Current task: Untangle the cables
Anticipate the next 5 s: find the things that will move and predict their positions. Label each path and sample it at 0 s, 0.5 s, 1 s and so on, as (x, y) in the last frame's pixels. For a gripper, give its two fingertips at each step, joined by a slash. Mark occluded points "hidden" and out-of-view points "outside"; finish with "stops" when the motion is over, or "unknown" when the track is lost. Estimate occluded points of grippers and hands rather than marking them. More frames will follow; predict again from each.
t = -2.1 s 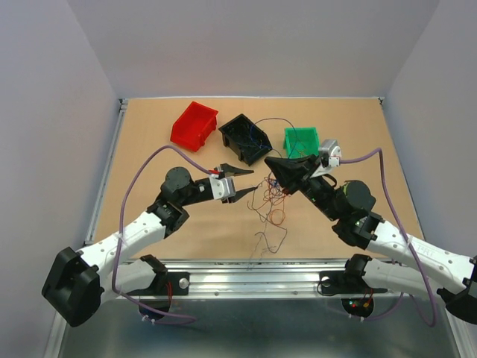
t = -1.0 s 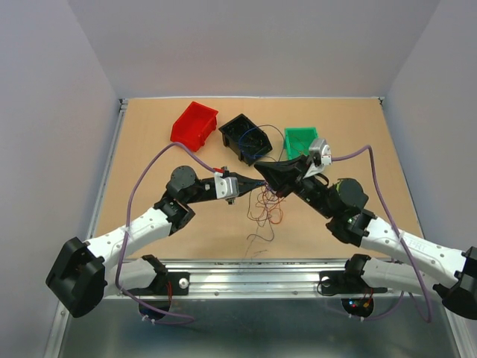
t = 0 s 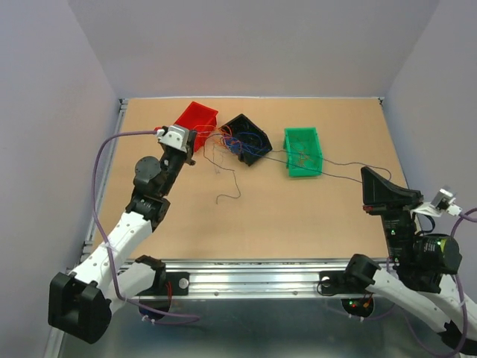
blue and purple cable bundle: (250, 153) (238, 186) (234, 186) (229, 199) (230, 201) (232, 193) (229, 190) (226, 188) (225, 182) (231, 175) (345, 171)
orange cable: (216, 135) (225, 161) (230, 169) (233, 179) (230, 180) (233, 176) (230, 173) (227, 171) (225, 164) (224, 157) (224, 127)
orange cable: (226, 139) (224, 191) (230, 195) (233, 213) (227, 207) (234, 207) (230, 196) (228, 192) (227, 188) (229, 184) (335, 179)
robot's left gripper: (195, 130)/(195, 130) (210, 140)/(210, 140) (219, 150)/(219, 150) (223, 158)/(223, 158) (224, 159)/(224, 159) (222, 153)/(222, 153) (222, 153)/(222, 153) (218, 148)/(218, 148) (216, 146)/(216, 146) (201, 135)/(201, 135) (169, 124)/(169, 124)
robot's right gripper: (363, 165)/(363, 165) (312, 158)/(313, 157) (255, 177)/(271, 164) (233, 189)/(241, 174) (229, 196)/(232, 184) (234, 191)/(244, 169) (227, 183)/(240, 168) (224, 179)/(236, 167) (227, 176)/(235, 170) (241, 165)/(241, 165) (359, 166)/(359, 166)

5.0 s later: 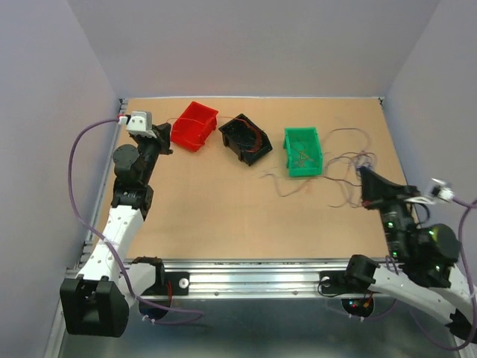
blue and purple cable bundle: (345, 171) (310, 180) (298, 181) (293, 181) (291, 182) (291, 182) (281, 185) (269, 176) (269, 163) stops
orange cable: (224, 127) (183, 132) (187, 116) (192, 115) (192, 119) (192, 125) stops
orange cable: (335, 179) (287, 189) (288, 199) (280, 196) (283, 196) (284, 198) (279, 198) (257, 196) (258, 187) stops
robot's left gripper: (169, 124)/(169, 124) (163, 121)/(163, 121) (178, 95)/(178, 95) (182, 98)/(182, 98) (180, 99)/(180, 99) (181, 111)/(182, 112) (175, 113)/(192, 119) (199, 115)/(218, 130) (244, 165)/(250, 185) (249, 168)/(252, 176) (253, 171)/(255, 176)
robot's right gripper: (360, 166)/(360, 166) (322, 169)/(322, 169) (305, 174)/(305, 174) (303, 174)/(303, 174) (302, 175)/(302, 175) (301, 175)/(301, 175) (292, 177)/(292, 177) (283, 169)/(283, 169) (278, 161)/(278, 161) stops

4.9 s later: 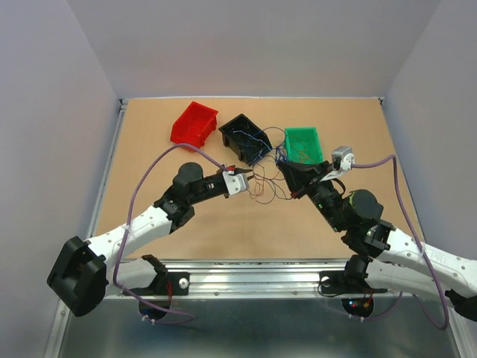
blue and purple cable bundle: (270, 160) (270, 160) (270, 159) (294, 161) (363, 172) (338, 172) (354, 175) (361, 178) (361, 179) (361, 180) (357, 181)
orange cable: (257, 187) (257, 187) (257, 188) (253, 175) (193, 137) (204, 137) (271, 136) (305, 134) (304, 145) (303, 155) (303, 157)
robot's left gripper: (252, 170)/(254, 175) (256, 172)/(258, 177) (259, 176)/(260, 176) (245, 163)/(245, 163) (177, 121)/(177, 121) (194, 132)/(194, 132) (271, 126)/(271, 126) (301, 115)/(301, 115) (298, 131)/(298, 131) (291, 135)/(303, 147) (211, 96)/(225, 107)
robot's right gripper: (279, 160)/(279, 160) (279, 159)/(279, 159) (277, 159)/(277, 159) (323, 154)/(323, 154) (377, 167)/(377, 167) (351, 166)/(351, 166) (370, 170)/(370, 170) (379, 172)/(379, 172) (377, 175)/(377, 175) (377, 175)/(377, 175) (371, 173)/(371, 173)

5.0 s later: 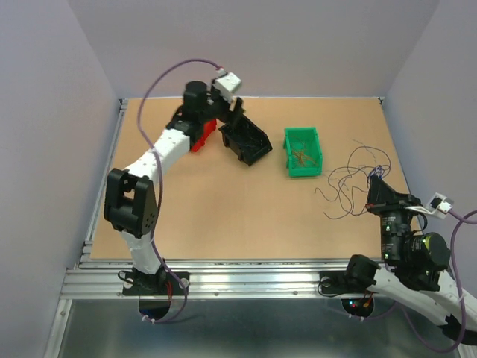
blue and purple cable bundle: (358, 181) (353, 181) (353, 181) (353, 181) (353, 181) (353, 181) (353, 181) (354, 181) (356, 181) (351, 179) (344, 177)
orange cable: hidden (194, 127) hidden hidden hidden hidden (226, 119) (300, 133) (303, 149) (302, 155) (302, 156)
robot's left gripper: (231, 100)/(244, 112) (184, 113)/(195, 120) (183, 125)/(195, 135) (194, 133)/(202, 141) (198, 138)/(198, 138) (193, 100)/(193, 100) (215, 104)/(215, 104) (282, 117)/(282, 117) (292, 134)/(292, 134) (295, 149)/(295, 149) (293, 139)/(299, 150)

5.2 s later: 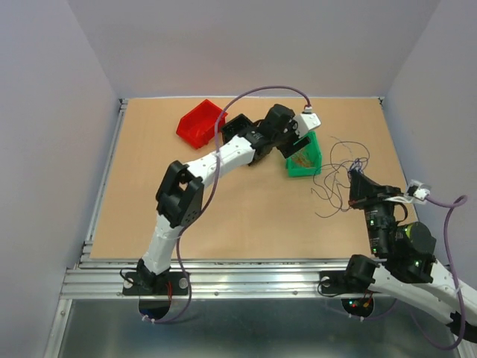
blue and purple cable bundle: (341, 176) (270, 182) (236, 195) (227, 199) (234, 191) (234, 189) (231, 189) (228, 188) (217, 160) (191, 95) (199, 68)
robot's left gripper: (286, 131)/(296, 148) (229, 120)/(243, 149) (239, 155)/(238, 186) (234, 155)/(233, 185) (221, 141)/(230, 171) (221, 144)/(228, 176) (245, 164)/(243, 194) (251, 172)/(251, 184) (238, 155)/(238, 156) (201, 76)/(201, 76) (202, 36)/(202, 36)
robot's right gripper: (351, 169)/(351, 169) (279, 168)/(279, 168) (245, 184)/(245, 184) (236, 184)/(236, 184) (248, 175)/(248, 175) (244, 175)/(244, 175) (234, 173)/(234, 173) (232, 165)/(232, 165) (241, 164)/(257, 149) (260, 163)/(279, 148) (270, 162)/(290, 149)

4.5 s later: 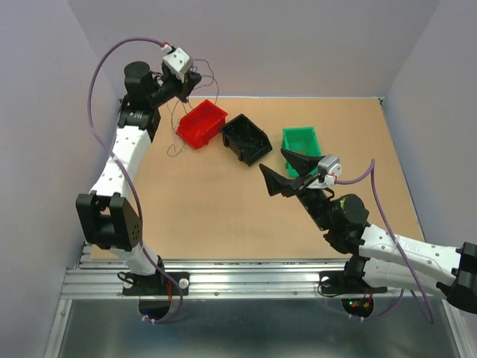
blue and purple cable bundle: (191, 95) (199, 68) (204, 80) (202, 113) (200, 127) stops
robot's left gripper: (201, 75)/(201, 76) (202, 36)/(202, 36) (203, 57)/(203, 57) (202, 90)/(202, 90) (209, 106)/(209, 106) (213, 125)/(214, 126) (204, 116)/(211, 124) (200, 107)/(207, 115) (207, 122)/(208, 123) (206, 126)/(208, 128) (173, 94)/(191, 110)
robot's right gripper: (260, 163)/(279, 148) (270, 162)/(290, 149) (276, 164)/(296, 150) (278, 164)/(298, 150) (276, 165)/(296, 151) (273, 166)/(293, 152) stops

